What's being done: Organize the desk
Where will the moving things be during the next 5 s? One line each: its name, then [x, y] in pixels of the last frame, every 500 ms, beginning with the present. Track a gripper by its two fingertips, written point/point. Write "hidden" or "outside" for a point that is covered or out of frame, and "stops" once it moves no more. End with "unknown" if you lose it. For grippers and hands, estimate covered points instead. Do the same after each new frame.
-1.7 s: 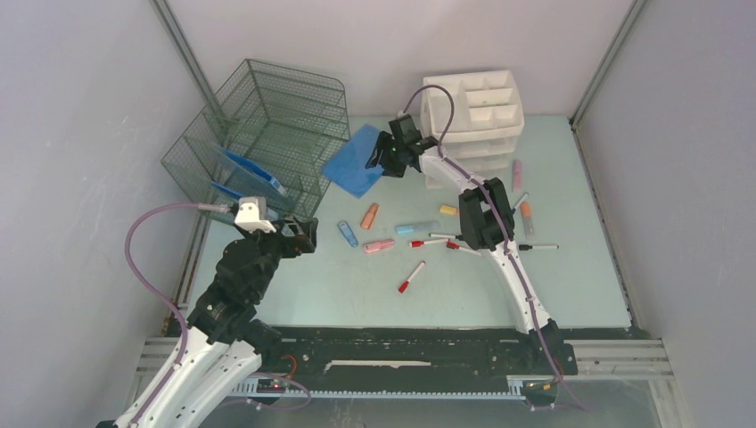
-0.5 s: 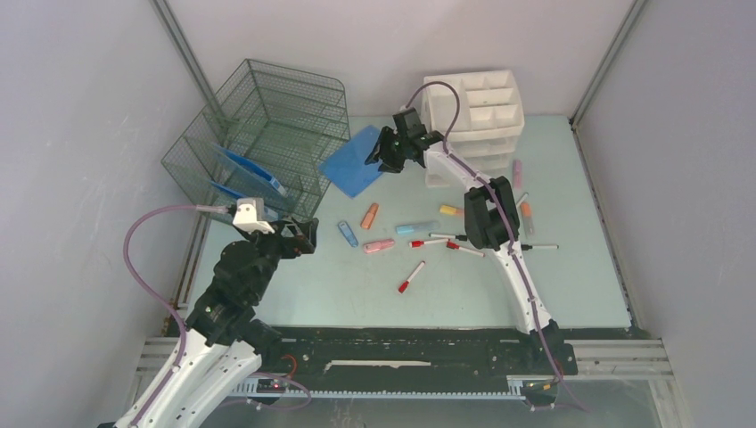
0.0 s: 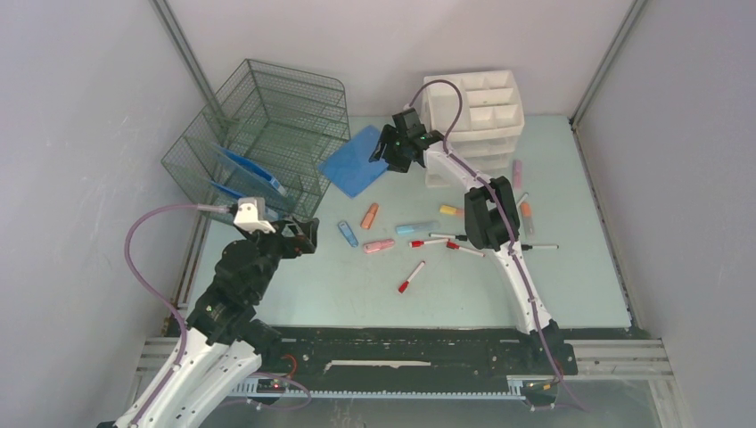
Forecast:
robot's left gripper: [286, 221]/[317, 219] [287, 221]/[318, 219] [287, 221]/[319, 219] [287, 220]/[318, 217] [287, 219]/[318, 216] [289, 216]/[321, 213] [298, 212]/[330, 210] [307, 206]/[339, 209] [328, 188]/[359, 201] [323, 192]/[355, 205] [334, 189]/[365, 199]
robot's right gripper: [374, 159]/[391, 167] [375, 157]/[393, 165] [376, 157]/[391, 165] [372, 157]/[385, 164] [372, 156]/[383, 164] [373, 155]/[383, 162] [377, 152]/[380, 154] [384, 150]/[384, 150] [385, 146]/[385, 146] [395, 139]/[395, 139] [388, 151]/[397, 147]

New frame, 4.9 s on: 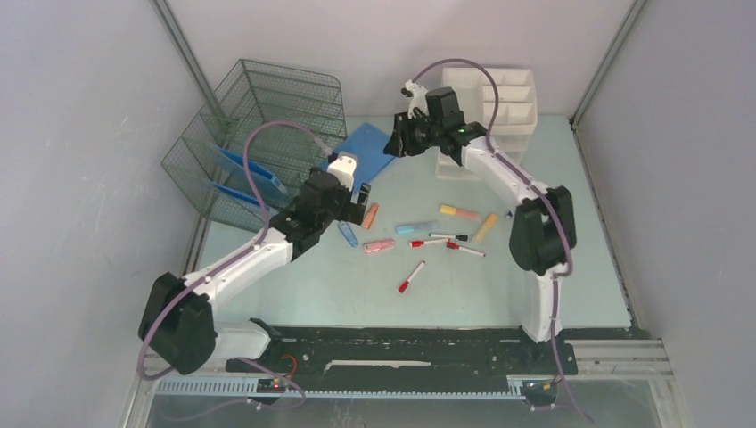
robot's left gripper: [332, 192]/[363, 203] [357, 155]/[384, 164] [371, 156]/[387, 170] [376, 152]/[388, 166] [381, 154]/[393, 167] [375, 153]/[384, 164] [374, 152]/[384, 166] [372, 149]/[392, 166] [376, 135]/[392, 146] [347, 144]/[367, 153] [273, 149]/[315, 153]
robot's right gripper: [386, 150]/[395, 148] [443, 210]/[451, 194] [475, 239]/[482, 221] [474, 242]/[480, 224] [473, 242]/[479, 224] [473, 242]/[479, 224] [473, 242]/[479, 224] [469, 247]/[474, 229] [467, 248]/[472, 230] [418, 222]/[429, 198] [363, 157]/[385, 150]

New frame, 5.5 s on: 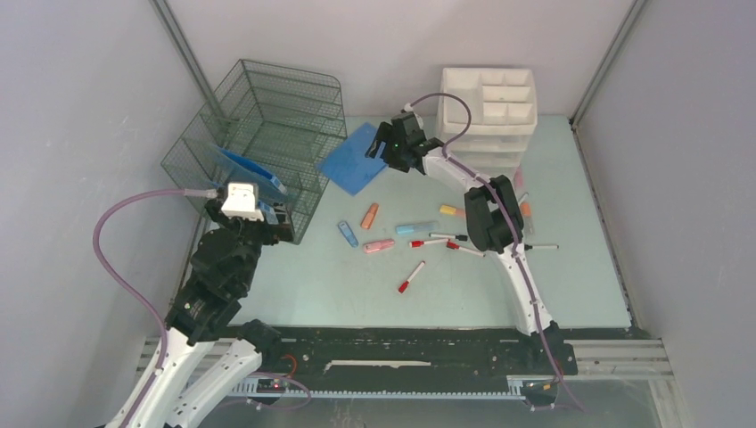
blue folder: [358, 158] [358, 158] [356, 158] [352, 157] [346, 154] [343, 151] [349, 150] [356, 156] [379, 157] [390, 146] [418, 206]
robot's left gripper: [248, 200]/[289, 202] [242, 202]/[284, 203] [240, 202]/[281, 202] [241, 201]/[282, 202] [242, 201]/[283, 202] [242, 201]/[283, 202] [245, 201]/[286, 202] [250, 199]/[290, 202] [277, 194]/[313, 203] [303, 193]/[333, 210] [327, 192]/[348, 223]
robot's right gripper: [369, 154]/[391, 163] [375, 144]/[396, 157] [374, 149]/[394, 162] [369, 149]/[386, 161] [366, 148]/[372, 154] [366, 146]/[367, 148] [371, 144]/[371, 144] [377, 150]/[377, 150] [392, 143]/[392, 143] [403, 138]/[403, 138] [442, 203]/[442, 203]

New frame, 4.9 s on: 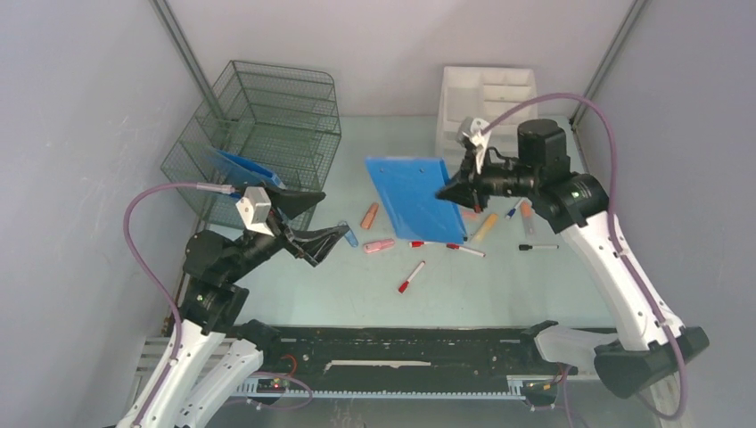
blue folder: [416, 200] [438, 250] [434, 268] [439, 273] [438, 272] [426, 250] [364, 169] [310, 92] [281, 65] [268, 79] [264, 95]
robot's left gripper: [327, 193]/[348, 223] [360, 199]/[374, 230] [391, 214]/[398, 243] [422, 239]/[422, 272] [422, 264]/[422, 266] [403, 247]/[404, 251] [348, 189]/[351, 191] [302, 87]/[307, 87] [291, 67]/[294, 68] [284, 75]/[286, 76] [284, 95]/[286, 97]
robot's right gripper: [437, 193]/[437, 193] [461, 245]/[461, 245] [457, 261]/[457, 261] [457, 266]/[457, 266] [457, 267]/[457, 267] [462, 275]/[458, 250] [468, 262]/[469, 235] stops

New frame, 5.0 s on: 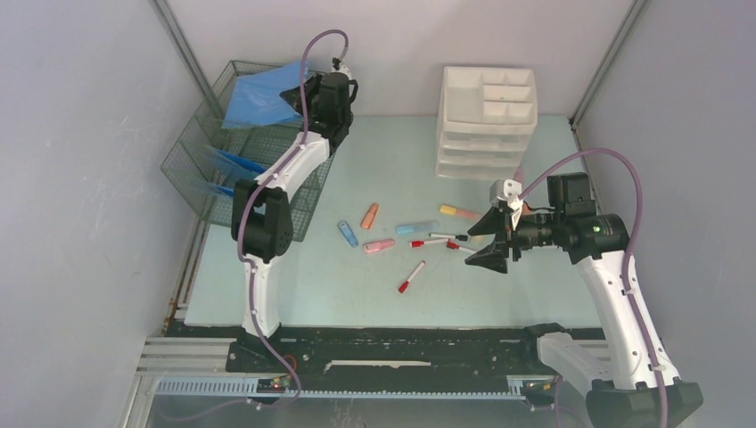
blue folder: [263, 96] [267, 104] [281, 104] [264, 102] stops
robot's left gripper: [284, 96]/[286, 97] [278, 88]/[299, 104] [300, 82]/[328, 99] [282, 105]/[290, 110] [279, 97]/[306, 112] [274, 100]/[308, 104] [307, 108]/[337, 106] [340, 178]/[364, 183] [329, 213]/[350, 221] [328, 226]/[347, 232] [329, 231]/[347, 235]
robot's right gripper: [465, 260]/[467, 233] [465, 260]/[467, 233] [465, 260]/[467, 233] [465, 260]/[468, 233] [466, 259]/[468, 232] [466, 259]/[469, 232] [471, 254]/[475, 227] [472, 248]/[481, 221] [479, 197]/[494, 185] [525, 86]/[555, 93] [525, 108]/[547, 112]

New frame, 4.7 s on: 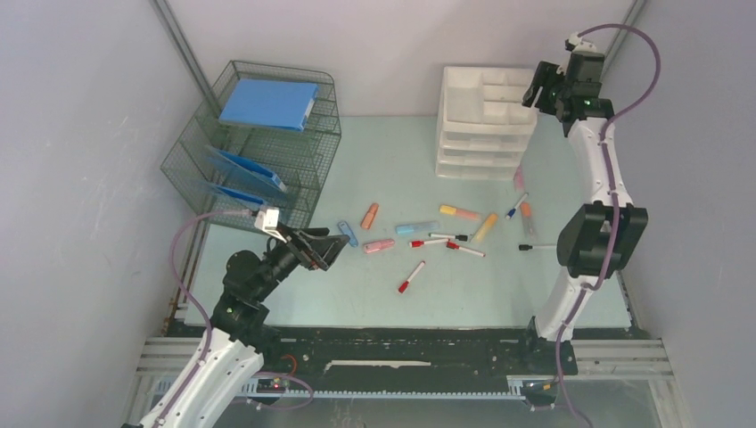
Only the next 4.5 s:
white drawer organizer: [486, 122] [486, 122] [483, 118] [448, 124] [428, 129] [432, 128] [438, 122] [441, 119] [439, 121] [431, 125]
robot's left gripper: [329, 229]/[347, 235] [330, 231]/[348, 235] [352, 230]/[368, 232] [391, 181]/[403, 174] [418, 156]/[427, 147] [425, 143]/[436, 134] [434, 141]/[441, 137] [436, 140]/[442, 135] [432, 153]/[437, 147] [426, 165]/[431, 158]
robot's right gripper: [526, 97]/[551, 103] [529, 110]/[539, 111] [530, 116]/[530, 116] [489, 132]/[489, 132] [480, 136]/[480, 136] [477, 140]/[477, 140] [485, 133]/[485, 133] [492, 122]/[492, 122] [492, 123]/[492, 123] [482, 119]/[482, 119]

